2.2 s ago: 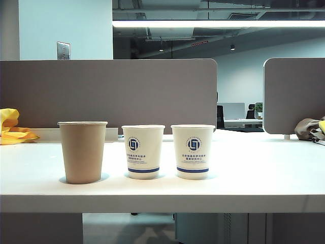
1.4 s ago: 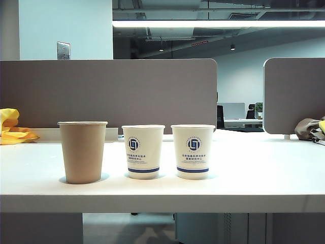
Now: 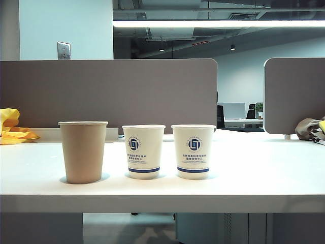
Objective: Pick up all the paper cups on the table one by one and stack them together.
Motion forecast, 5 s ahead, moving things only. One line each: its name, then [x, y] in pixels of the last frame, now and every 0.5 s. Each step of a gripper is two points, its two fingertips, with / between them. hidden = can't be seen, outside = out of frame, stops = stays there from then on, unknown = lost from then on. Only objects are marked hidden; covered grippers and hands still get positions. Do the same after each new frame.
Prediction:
white paper cup with blue logo: [193, 151] [193, 151] [193, 151] [193, 151] [193, 151] [193, 151] [190, 150] [188, 149] [187, 126] [173, 84] [155, 83]
robot's left gripper: outside outside [40, 33]/[48, 26] [59, 61]/[67, 54] [49, 107]/[60, 100] [51, 127]/[62, 120] [54, 127]/[65, 120] [61, 125]/[72, 118] [61, 125]/[72, 118] [62, 128]/[72, 121] [65, 134]/[69, 131]
robot's right gripper: outside outside [255, 36]/[259, 37] [220, 80]/[227, 82] [217, 103]/[224, 106] [212, 121]/[219, 123] [201, 126]/[207, 128] [202, 132]/[205, 133] [198, 112]/[198, 112] [190, 65]/[190, 65] [163, 69]/[164, 70]

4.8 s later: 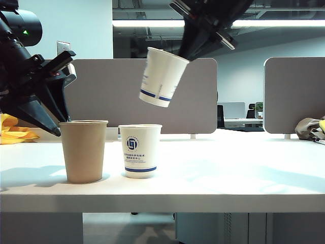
brown paper cup: [84, 151] [94, 148] [90, 157] stops
white paper cup with blue logo: [162, 77] [145, 91] [144, 101] [144, 113] [139, 138] stops
robot's left gripper: [61, 136]/[72, 130] [68, 132]/[69, 131] [72, 128]/[73, 127] [76, 113]/[79, 110] [69, 115]/[76, 110] [49, 109]/[56, 102] [62, 121]/[67, 113] [58, 125]/[63, 117] [55, 129]/[60, 120] [62, 111]/[66, 102] [60, 146]/[66, 138]
robot's right gripper: [176, 62]/[176, 62] [158, 77]/[158, 77] [157, 79]/[157, 79] [157, 96]/[157, 96] [153, 96]/[161, 99] [163, 90]/[171, 94] [180, 68]/[187, 73] [200, 46]/[207, 51] stops

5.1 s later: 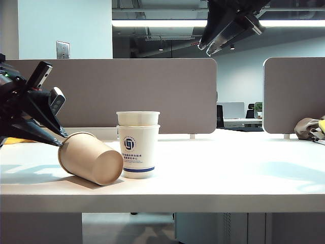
brown paper cup: [90, 159] [89, 159] [91, 159] [95, 159] [95, 159] [96, 159] [96, 159] [96, 159] [96, 159] [96, 159] [100, 159]
robot's left gripper: [61, 147]/[67, 138] [62, 139]/[67, 132] [65, 142]/[70, 134] [70, 142]/[74, 134] [69, 143]/[74, 135] [69, 143]/[74, 135] [68, 145]/[72, 137] [68, 145]/[72, 137] [69, 143]/[73, 135] [70, 143]/[74, 135] [74, 147]/[78, 139]
robot's right gripper: [200, 46]/[207, 50] [196, 42]/[203, 48] [195, 42]/[202, 48] [194, 40]/[201, 47] [194, 39]/[201, 48] [190, 29]/[197, 42] [187, 54]/[195, 69] [166, 83]/[174, 96] [147, 100]/[155, 112] [142, 121]/[150, 133] [140, 121]/[148, 133]

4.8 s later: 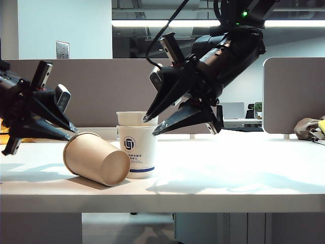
brown paper cup: [96, 159] [106, 159] [110, 160] [110, 160] [117, 154] [116, 152] [118, 154] [122, 156] [121, 156] [120, 155] [118, 153]
white paper cup with blue logo: [139, 151] [142, 151] [143, 151] [144, 151] [159, 146] [161, 145] stops
white paper cup with blue logo: [139, 138] [142, 137] [143, 137] [144, 137] [159, 134] [161, 134] stops
robot's left gripper: [73, 141]/[76, 132] [79, 146]/[83, 138] [83, 147]/[87, 138] [85, 148]/[90, 135] [92, 149]/[94, 144] [91, 148]/[97, 136] [89, 134]/[93, 125] [93, 138]/[99, 127] [92, 148]/[98, 137] [104, 147]/[109, 136] [110, 145]/[111, 143]
robot's right gripper: [141, 121]/[149, 133] [140, 121]/[148, 133] [137, 116]/[145, 129] [137, 116]/[145, 129] [137, 116]/[145, 129] [138, 116]/[146, 129] [138, 116]/[146, 129] [136, 116]/[144, 128] [136, 114]/[144, 127] stops

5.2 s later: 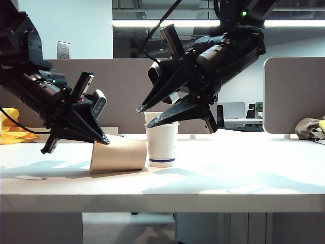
brown paper cup: [117, 153] [102, 105] [110, 68] [126, 70] [138, 79] [146, 81] [150, 88] [146, 88] [145, 87] [144, 85] [141, 87]
robot's left gripper: [107, 147]/[108, 145] [96, 91]/[97, 89] [111, 55]/[112, 54] [128, 61]/[129, 60] [139, 64]/[141, 63] [148, 65]/[149, 63] [154, 73]/[155, 71] [154, 71]/[155, 70] [155, 70]/[156, 68] [157, 67]/[160, 63] [160, 66]/[165, 59]
robot's right gripper: [135, 112]/[143, 125] [163, 90]/[169, 102] [195, 67]/[201, 77] [198, 64]/[204, 74] [186, 57]/[192, 66] [173, 58]/[179, 66] [170, 69]/[175, 77] [159, 75]/[165, 83] stops

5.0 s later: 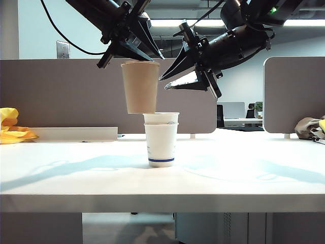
brown paper cup: [141, 87] [140, 87] [138, 93] [113, 142] [115, 152] stops
robot's left gripper: [160, 66]/[165, 59] [161, 64]/[164, 60] [161, 64]/[163, 62] [161, 65]/[163, 63] [147, 73]/[149, 70] [117, 85]/[124, 79] [104, 3]/outside outside [92, 56]/[99, 52] [72, 94]/[79, 89] [67, 122]/[73, 118]
robot's right gripper: [158, 77]/[163, 84] [158, 77]/[163, 84] [159, 70]/[164, 77] [161, 63]/[165, 71] [167, 68]/[173, 78] [187, 72]/[194, 82] [202, 39]/[209, 49] [211, 6]/[218, 16] [214, 23]/[221, 32] [222, 54]/[230, 63] [231, 70]/[239, 79]

